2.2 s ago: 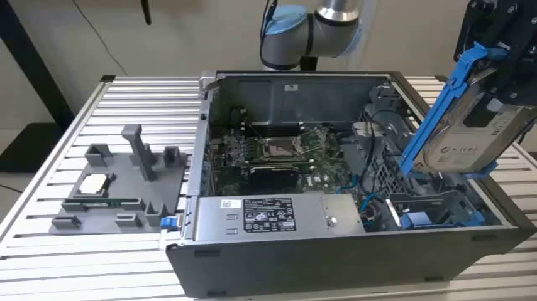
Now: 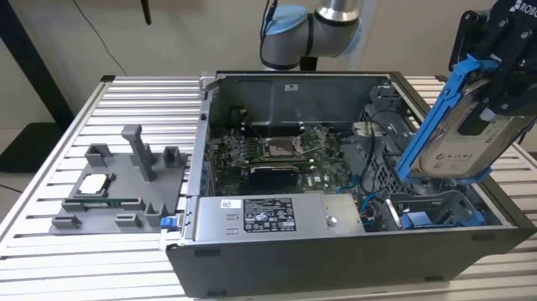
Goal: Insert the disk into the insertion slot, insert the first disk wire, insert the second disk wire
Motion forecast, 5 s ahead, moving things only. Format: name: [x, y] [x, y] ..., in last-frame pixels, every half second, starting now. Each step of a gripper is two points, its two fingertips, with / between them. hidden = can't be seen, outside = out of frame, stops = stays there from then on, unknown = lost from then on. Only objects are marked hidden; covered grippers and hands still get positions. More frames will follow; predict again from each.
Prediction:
hard disk in blue caddy: [461, 126] [459, 129] [457, 131] [456, 133] [454, 135] [452, 137] [450, 139] [449, 141] [447, 143] [445, 145] [444, 147]
gripper: [455, 118]/[467, 130] [453, 121]/[465, 134] [453, 121]/[465, 134] [451, 123]/[463, 136] [449, 126]/[461, 139] [448, 129]/[459, 142] [446, 131]/[458, 144] [444, 134]/[455, 147] [443, 136]/[454, 149] [441, 139]/[452, 152] [440, 140]/[451, 153]

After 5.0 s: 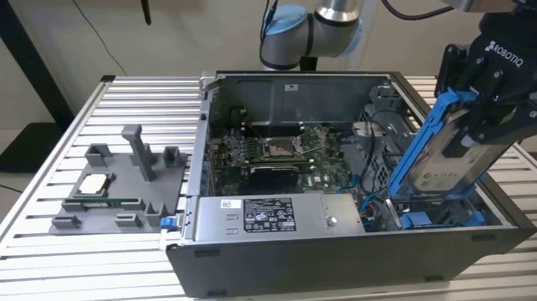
hard disk in blue caddy: [444, 147] [443, 148] [443, 148] [442, 149] [442, 150] [441, 152] [440, 154] [440, 157] [440, 160] [439, 164] [439, 168]
gripper: [440, 140]/[451, 153] [440, 141]/[451, 154] [440, 141]/[450, 154] [439, 142]/[450, 155] [439, 143]/[449, 156] [438, 144]/[448, 157] [436, 147]/[447, 160] [437, 149]/[447, 163] [441, 152]/[451, 165] [444, 156]/[454, 169] [442, 160]/[452, 173]

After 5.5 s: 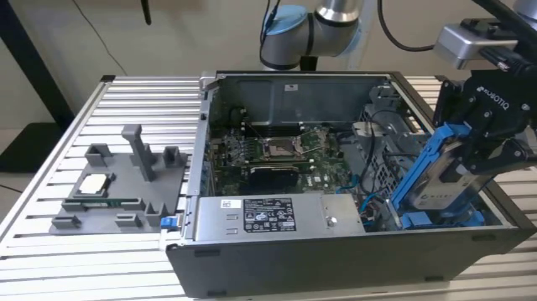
hard disk in blue caddy: [438, 172] [436, 177] [426, 201] [420, 217] stops
gripper: [438, 165]/[448, 178] [435, 170]/[444, 183] [434, 170]/[444, 184] [434, 167]/[446, 185] [435, 163]/[448, 180] [431, 158]/[444, 175] [427, 153]/[439, 170] [427, 151]/[438, 167] [425, 150]/[436, 166] [422, 150]/[434, 166] [420, 151]/[431, 167]

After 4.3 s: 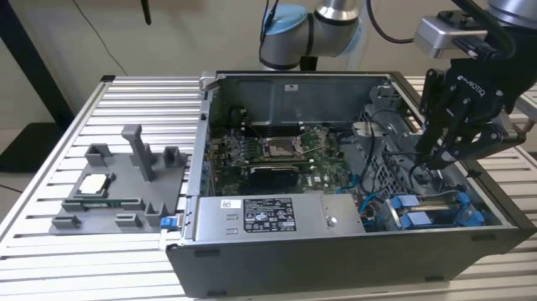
black disk wire: [402, 155] [402, 155] [402, 155] [402, 155] [402, 155] [403, 155] [404, 156] [406, 157] [408, 158] [411, 159] [414, 161]
gripper: [423, 150]/[435, 166] [420, 151]/[432, 167] [419, 150]/[430, 166] [420, 152]/[427, 163] [421, 155]/[426, 162] [423, 157]/[426, 162] [426, 160]/[429, 165] [429, 162]/[432, 167] [430, 165]/[434, 170] [434, 169]/[437, 174] [438, 172]/[441, 177]

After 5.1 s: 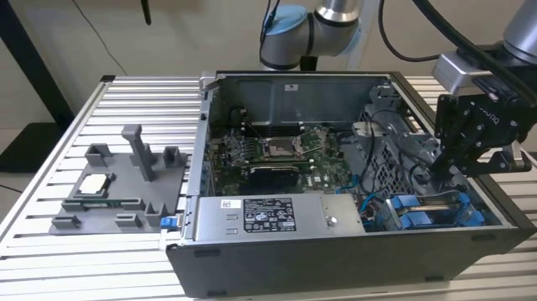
black disk wire: [415, 161] [416, 162] [418, 163] [420, 164] [422, 164] stops
gripper: [438, 172]/[442, 177] [442, 175]/[446, 180] [442, 177]/[446, 182] [443, 180]/[446, 186] [445, 183]/[448, 188] [445, 184]/[448, 190] [444, 186]/[448, 191] stops

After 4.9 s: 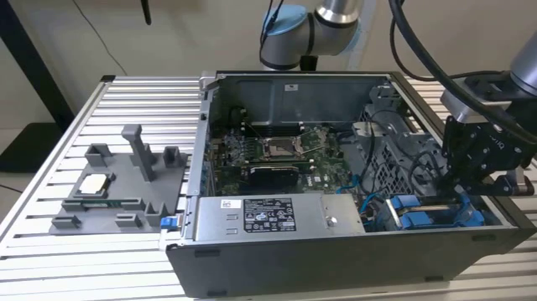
gripper: [445, 190]/[448, 195] [444, 192]/[447, 197] [442, 194]/[446, 199] [443, 189]/[449, 199] [447, 183]/[454, 193] [451, 179]/[457, 189] [452, 176]/[458, 185] [451, 172]/[458, 181] [450, 168]/[457, 177] [452, 163]/[458, 172] [457, 161]/[463, 170]

